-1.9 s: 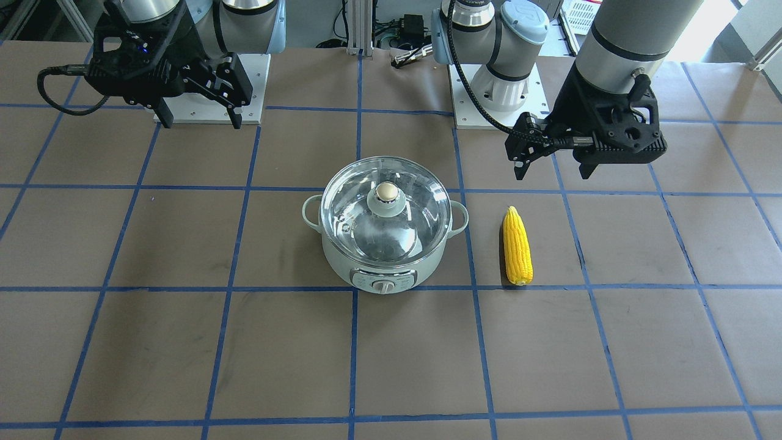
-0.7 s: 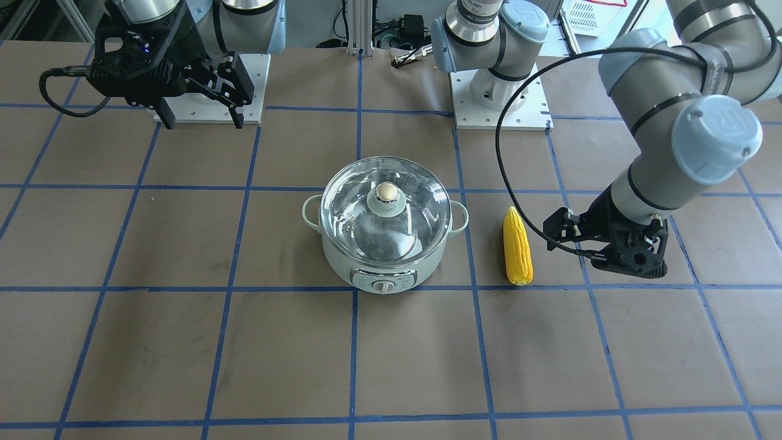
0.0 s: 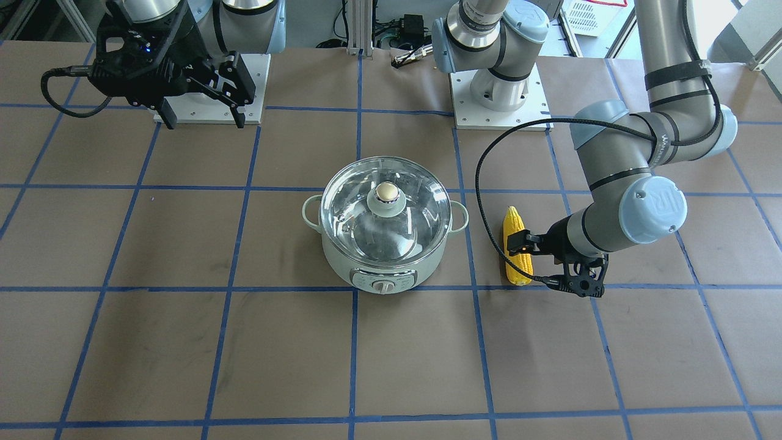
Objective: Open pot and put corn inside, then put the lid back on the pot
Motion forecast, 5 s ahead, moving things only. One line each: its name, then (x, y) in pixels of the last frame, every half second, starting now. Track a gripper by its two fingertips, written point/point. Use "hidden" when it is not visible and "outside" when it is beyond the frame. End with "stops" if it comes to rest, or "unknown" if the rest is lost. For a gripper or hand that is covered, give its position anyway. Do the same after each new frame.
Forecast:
yellow corn cob: (517, 247) (516, 246) (516, 246) (519, 244) (553, 220) (588, 197) (617, 177) (615, 177) (612, 177) stops
robot's left gripper: (553, 258)/(512, 251) (540, 251)/(501, 245) (534, 253)/(497, 247) (523, 253)/(503, 250) (538, 238)/(518, 234) (596, 201)/(577, 200) (621, 179)/(601, 179) (618, 180)/(598, 180) stops
robot's right gripper: (240, 126)/(176, 126) (239, 126)/(175, 126) (239, 126)/(175, 126) (240, 126)/(175, 126) (240, 126)/(175, 126) (240, 126)/(175, 126) (239, 126)/(175, 126) (239, 126)/(175, 126) (243, 129)/(179, 128) (332, 166)/(274, 161) (405, 190)/(354, 186)

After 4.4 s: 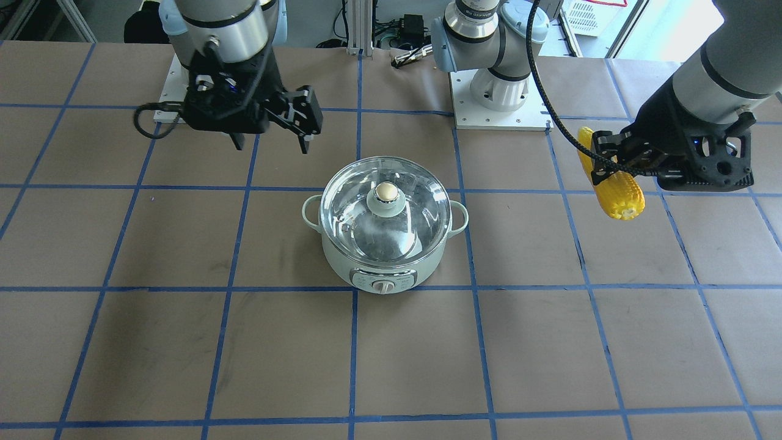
yellow corn cob: (611, 177) (608, 177) (606, 177) (603, 177) (599, 178) (594, 179) (578, 179) (501, 178) (441, 185) (402, 200) (392, 204)
glass pot lid with knob: (385, 208) (385, 208) (385, 208) (384, 207) (368, 199) (353, 191) (330, 180) (272, 149) (240, 133) stops
robot's left gripper: (615, 180)/(595, 179) (614, 179)/(593, 179) (612, 180)/(591, 180) (607, 181)/(587, 181) (606, 181)/(586, 181) (602, 182)/(582, 183) (588, 182)/(569, 184) (513, 178)/(494, 180) (438, 191)/(419, 190) (402, 206)/(385, 204) (402, 205)/(385, 204)
robot's right gripper: (303, 152)/(243, 148) (395, 189)/(343, 184) (414, 196)/(367, 192) (410, 202)/(366, 198) (398, 199)/(372, 197) (392, 193)/(365, 190) (340, 154)/(309, 152) (271, 114)/(237, 111) (254, 107)/(219, 105) stops

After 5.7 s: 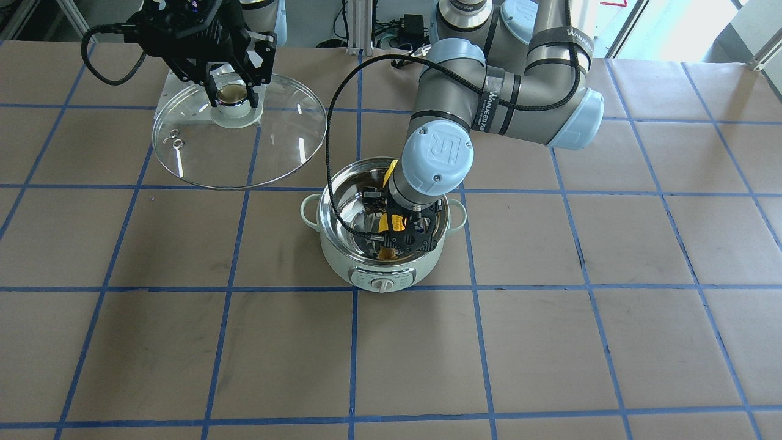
yellow corn cob: (391, 203) (387, 215) (386, 224) stops
glass pot lid with knob: (240, 131) (240, 131) (241, 132) (246, 135) (299, 157) (330, 175) (360, 192) (385, 207) stops
robot's left gripper: (401, 211)/(386, 209) (411, 213)/(378, 210) (426, 208)/(380, 205) (485, 209)/(433, 210) (567, 209)/(510, 211) (605, 204)/(545, 205) (596, 208)/(536, 206) (595, 208)/(535, 205) (594, 208)/(534, 205) (593, 208)/(533, 206) (587, 210)/(527, 206)
robot's right gripper: (254, 106)/(220, 104) (254, 106)/(220, 104) (255, 107)/(220, 106) (258, 110)/(224, 109) (319, 137)/(287, 136) (390, 184)/(361, 182) (396, 193)/(368, 191) (398, 193)/(371, 191) (396, 193)/(369, 192) stops

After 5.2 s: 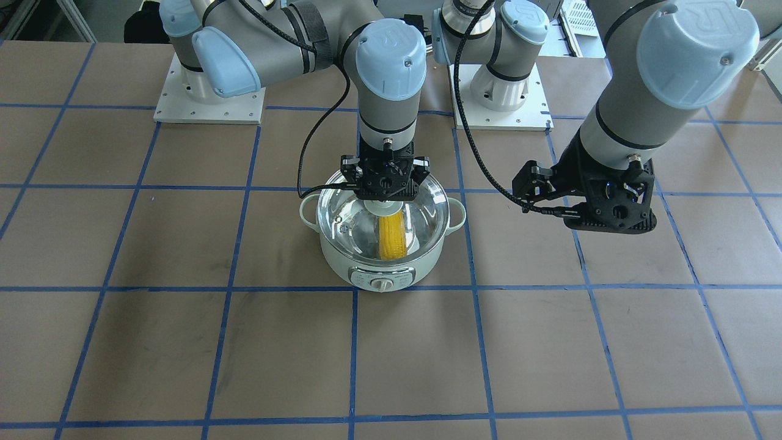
robot's left gripper: (586, 211)/(527, 207) (586, 211)/(527, 208) (585, 211)/(526, 208) (585, 211)/(526, 208) (585, 211)/(526, 208) (584, 211)/(525, 208) (583, 211)/(524, 208) (586, 209)/(526, 206) (593, 203)/(531, 200) (592, 196)/(528, 193) (585, 194)/(523, 194)
robot's right gripper: (396, 199)/(370, 197) (396, 198)/(370, 196) (397, 196)/(371, 195) (397, 195)/(371, 194) (398, 196)/(372, 195) (398, 197)/(372, 196) (398, 197)/(372, 196) (396, 197)/(370, 197) (399, 197)/(369, 196) (407, 194)/(357, 193) (352, 165)/(295, 162)

